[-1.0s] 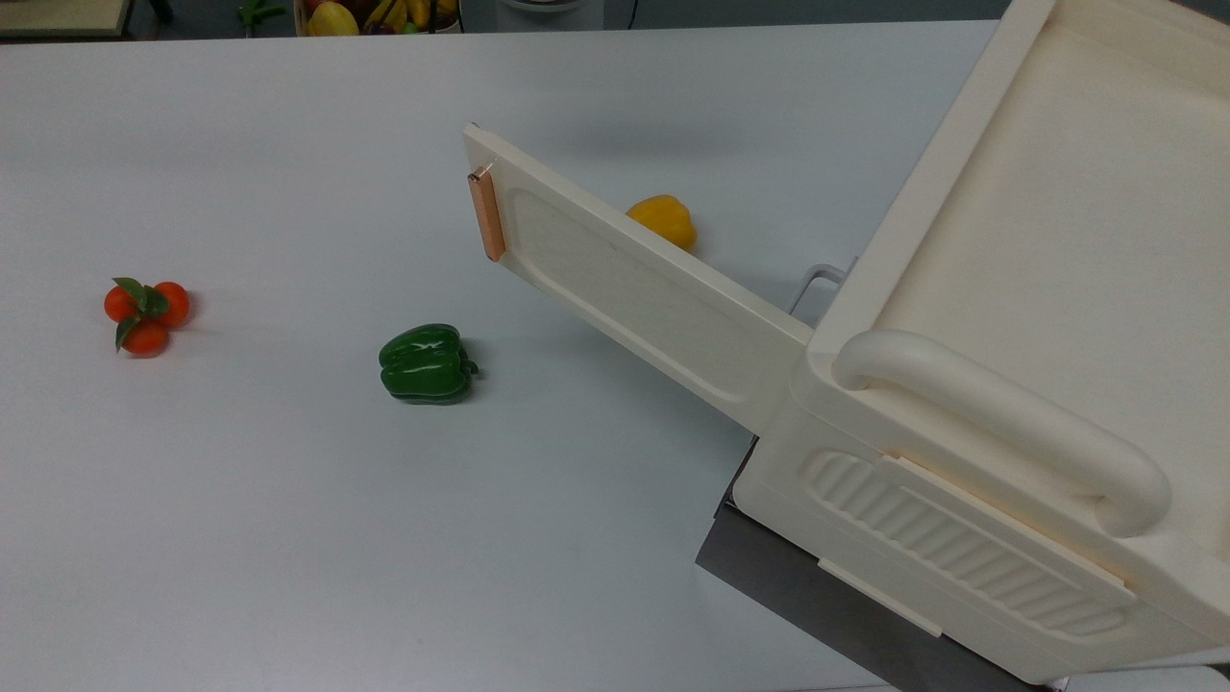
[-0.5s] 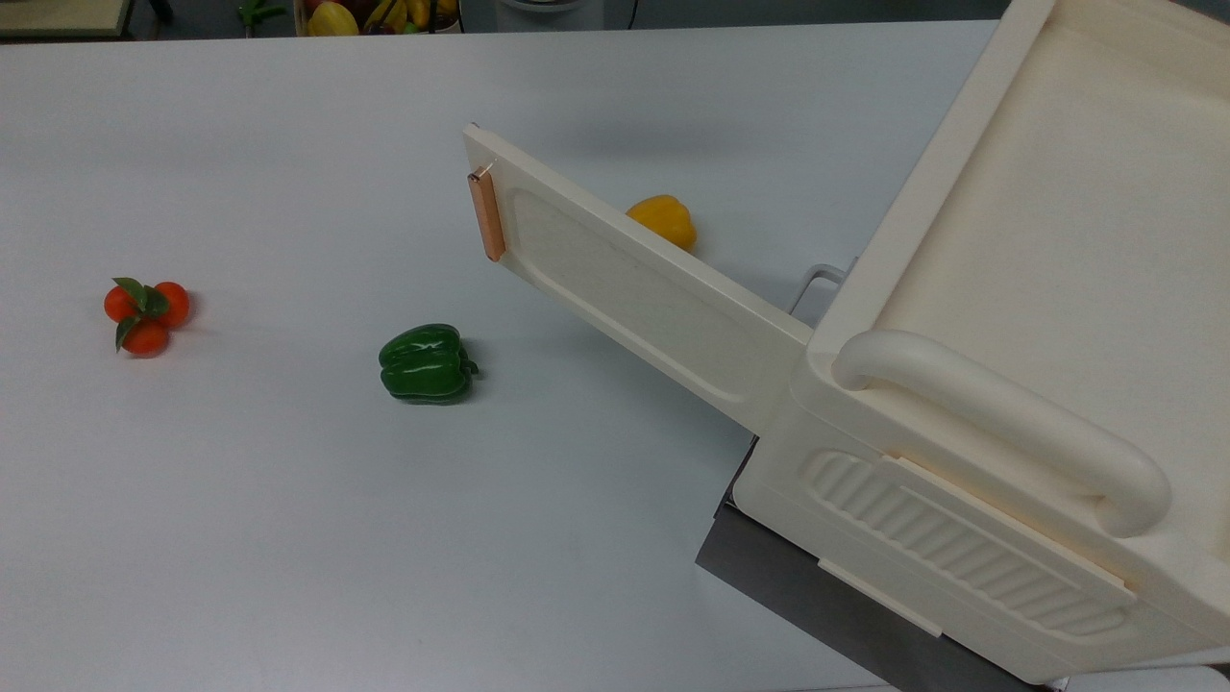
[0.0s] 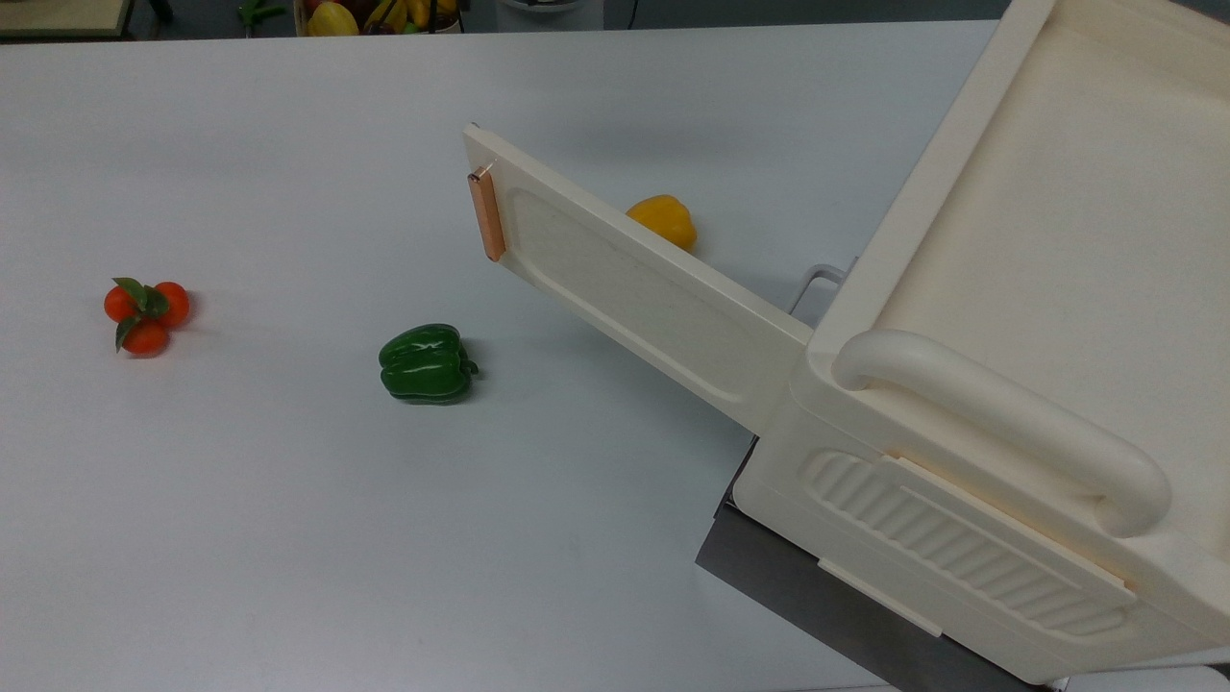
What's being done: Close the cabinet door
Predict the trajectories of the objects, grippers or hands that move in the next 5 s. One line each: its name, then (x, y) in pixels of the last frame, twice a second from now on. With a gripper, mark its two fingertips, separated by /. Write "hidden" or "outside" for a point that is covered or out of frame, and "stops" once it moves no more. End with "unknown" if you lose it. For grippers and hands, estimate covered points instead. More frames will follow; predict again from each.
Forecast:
cream cabinet door with copper handle: (636, 284) (636, 284) (636, 284) (636, 284) (636, 284) (643, 280) (716, 232) (768, 223) (867, 228) (894, 236) (895, 236)
gripper: (466, 4)/outside (510, 15)/(511, 15) (480, 99)/(481, 98) (412, 160)/(413, 160) (402, 243)/(403, 243) (477, 272)/(478, 272) (555, 262)/(556, 262) (701, 236)/(702, 236) (829, 199)/(830, 199) (917, 172)/(918, 172) (917, 174)/(918, 174)

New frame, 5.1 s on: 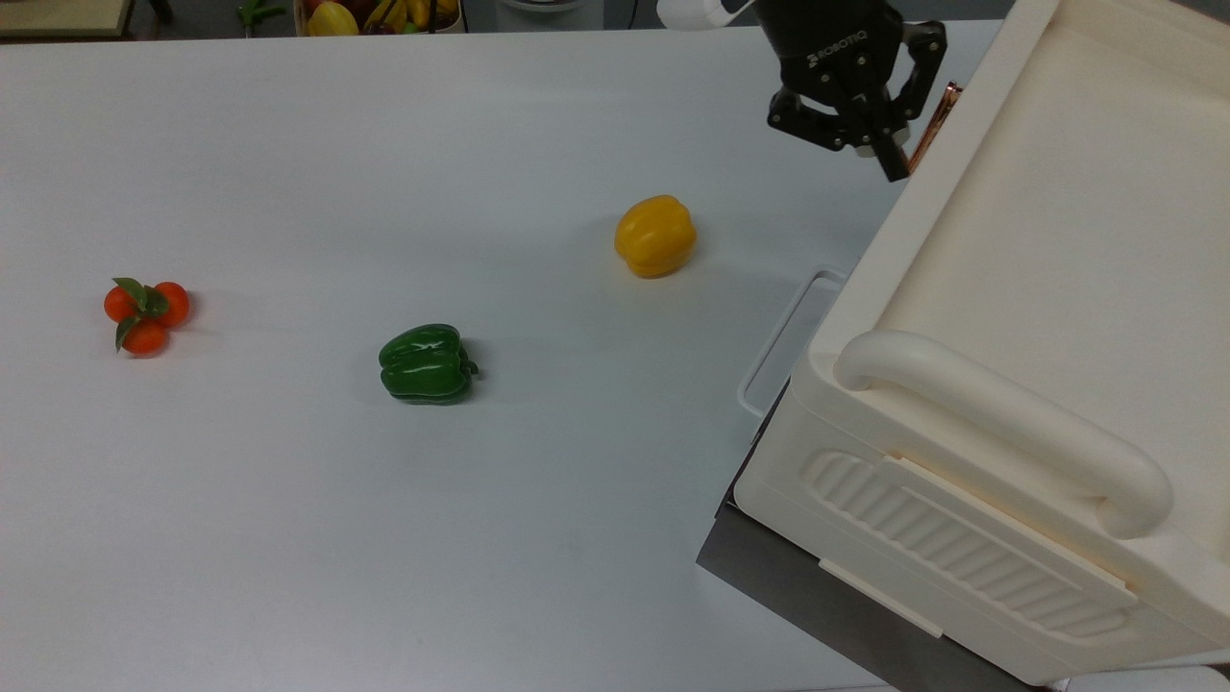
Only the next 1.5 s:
gripper: (906, 173)/(908, 172) (724, 120)/(768, 110) (553, 28)/(659, 24) outside

